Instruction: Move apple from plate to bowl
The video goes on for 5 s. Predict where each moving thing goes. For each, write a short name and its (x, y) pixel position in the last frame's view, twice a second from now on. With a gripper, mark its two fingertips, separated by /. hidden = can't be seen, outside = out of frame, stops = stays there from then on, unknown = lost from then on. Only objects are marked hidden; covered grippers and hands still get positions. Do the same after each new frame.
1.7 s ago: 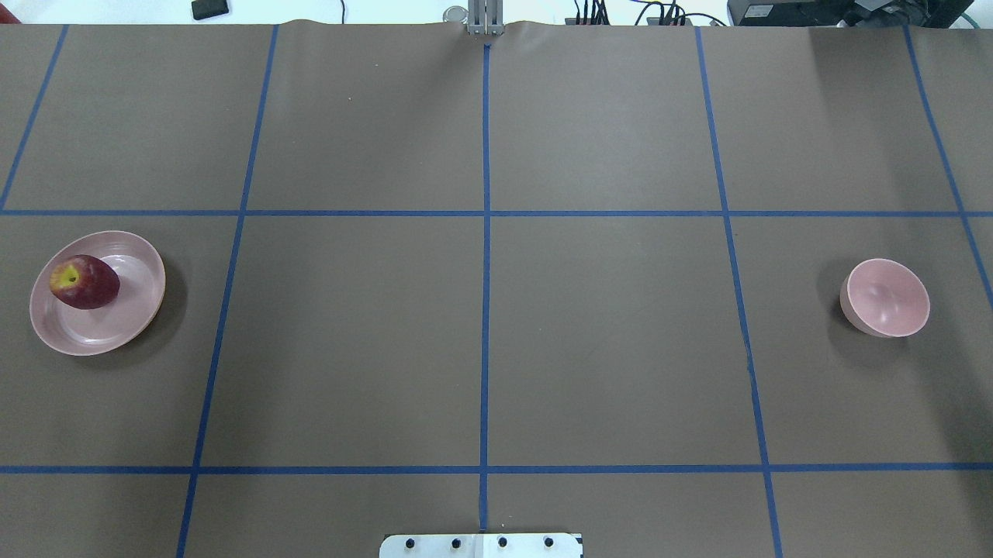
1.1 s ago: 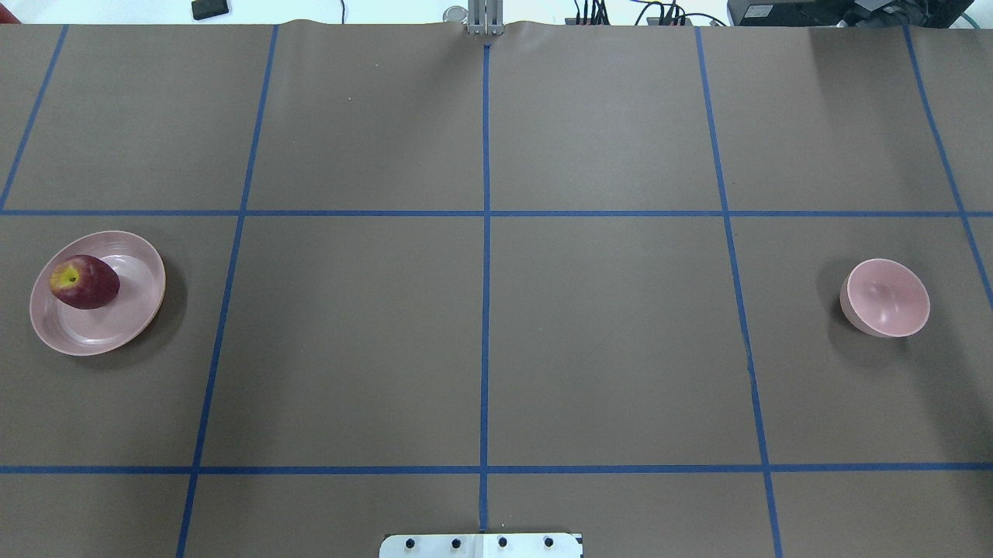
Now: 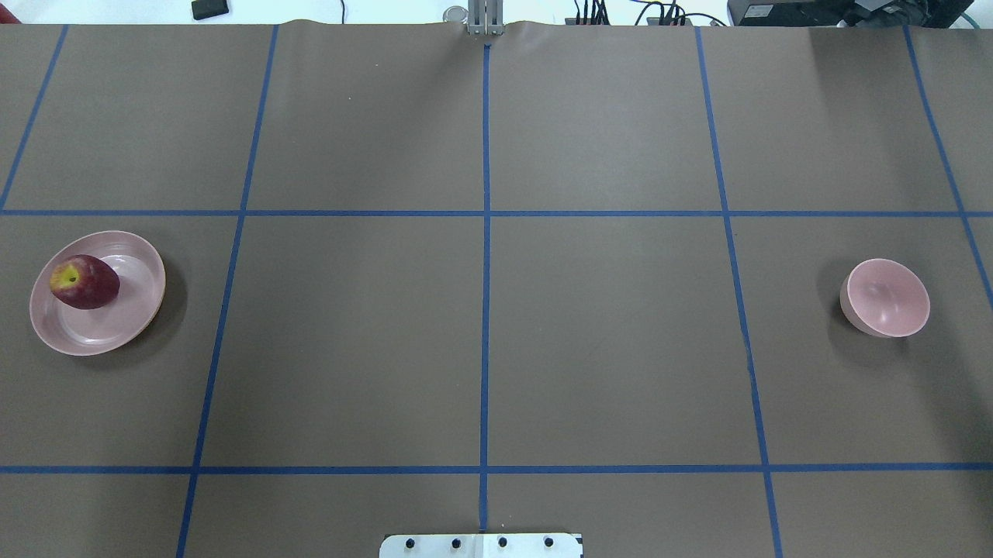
small pink bowl: (884, 298) (884, 298) (884, 298) (884, 298) (884, 298) (884, 298) (884, 298) (884, 298) (881, 298) (862, 284) (776, 249)
robot's right gripper: outside outside outside outside (974, 293)/outside (946, 306)/outside (917, 290)/(974, 297) (892, 294)/(944, 303) (890, 297)/(916, 303) (894, 299)/(896, 299) (811, 260)/(813, 260)

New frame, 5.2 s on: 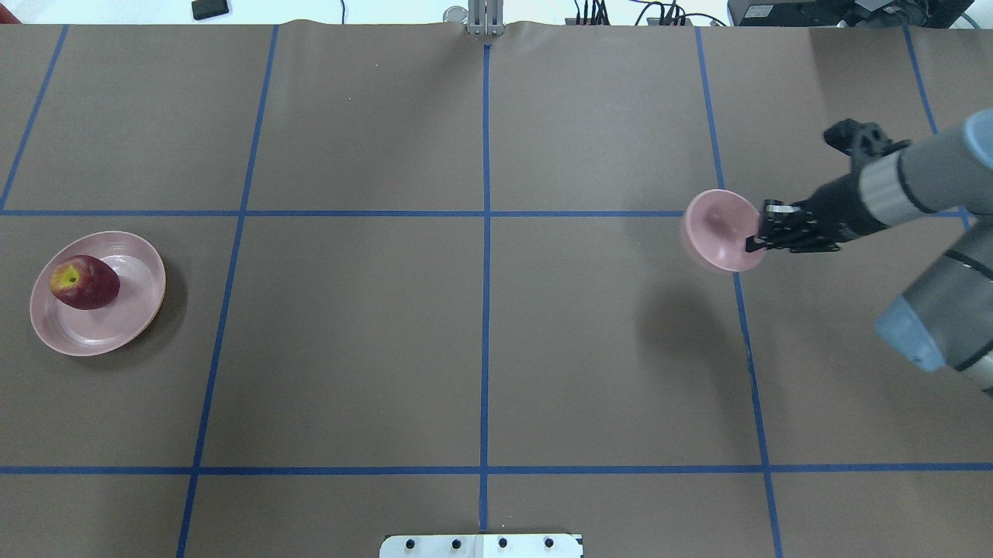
small pink bowl: (723, 231) (561, 202) (509, 192) (489, 203) (481, 214) stops
robot's left gripper: outside outside outside outside outside outside (14, 239)/(77, 245) (38, 252)/(96, 259) (53, 269)/(109, 277) (63, 276)/(117, 284) (75, 276)/(120, 283)
robot's right gripper: (743, 246)/(745, 246) (588, 222)/(590, 223) (531, 212)/(533, 213) (513, 229)/(518, 232) (497, 211)/(537, 231) (635, 178)/(688, 210) (833, 217)/(891, 234) (917, 251)/(977, 259) stops

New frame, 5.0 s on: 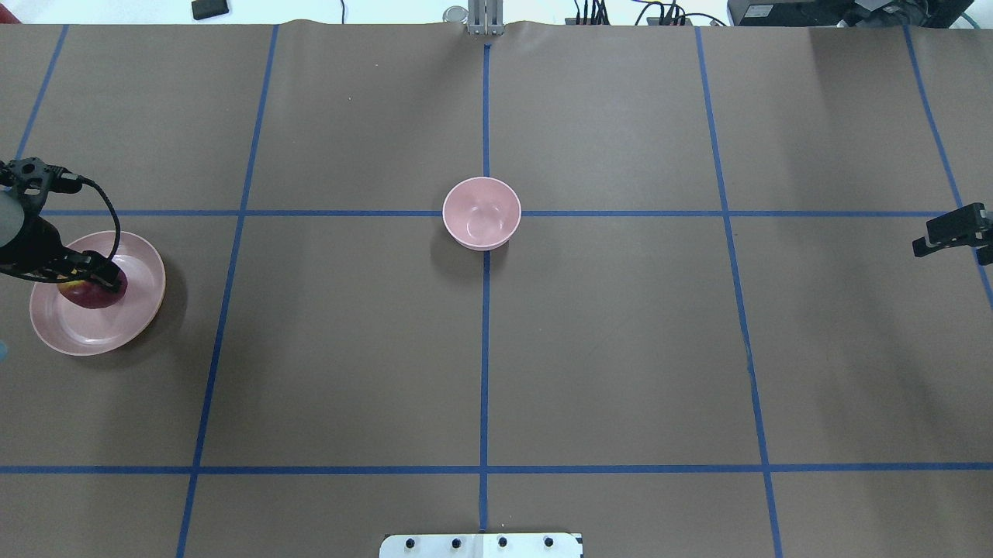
red apple: (93, 282) (192, 250) (320, 226) (414, 211) (486, 199) (485, 201) (484, 203) stops
robot's left gripper: (75, 275)/(120, 283) (114, 231)/(164, 232) (302, 225)/(356, 217) (440, 199)/(492, 189) (464, 203)/(512, 194) (464, 208)/(511, 199) (462, 206)/(508, 198) (461, 206)/(507, 197) (456, 204)/(511, 194) (397, 220)/(455, 211) (205, 229)/(266, 233)

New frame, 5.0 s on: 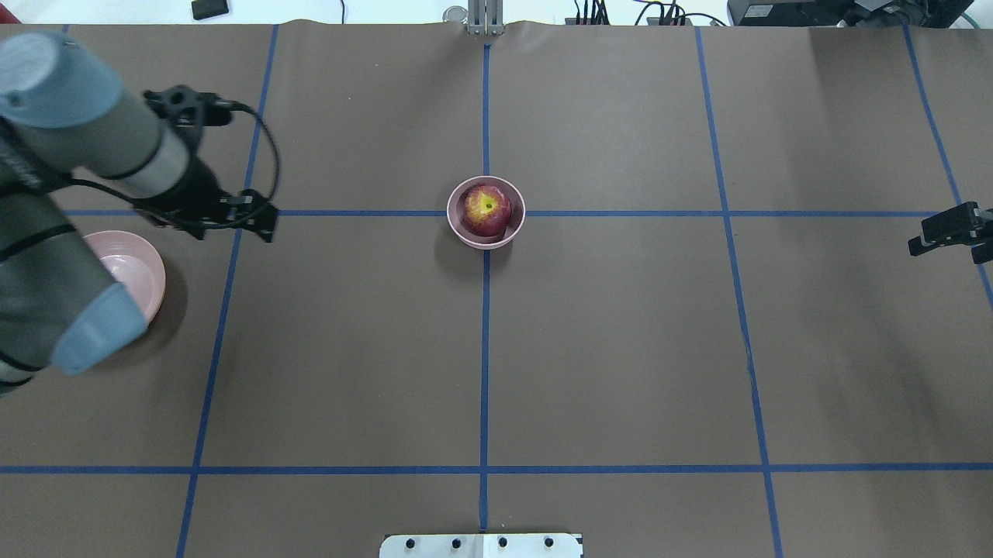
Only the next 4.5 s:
robot's left gripper: (182, 228)/(243, 234) outside/(23, 226) outside outside outside outside outside outside stops
robot's right gripper: (914, 250)/(973, 257) (946, 242)/outside outside outside outside (990, 264)/outside (990, 267)/outside (989, 263)/outside stops

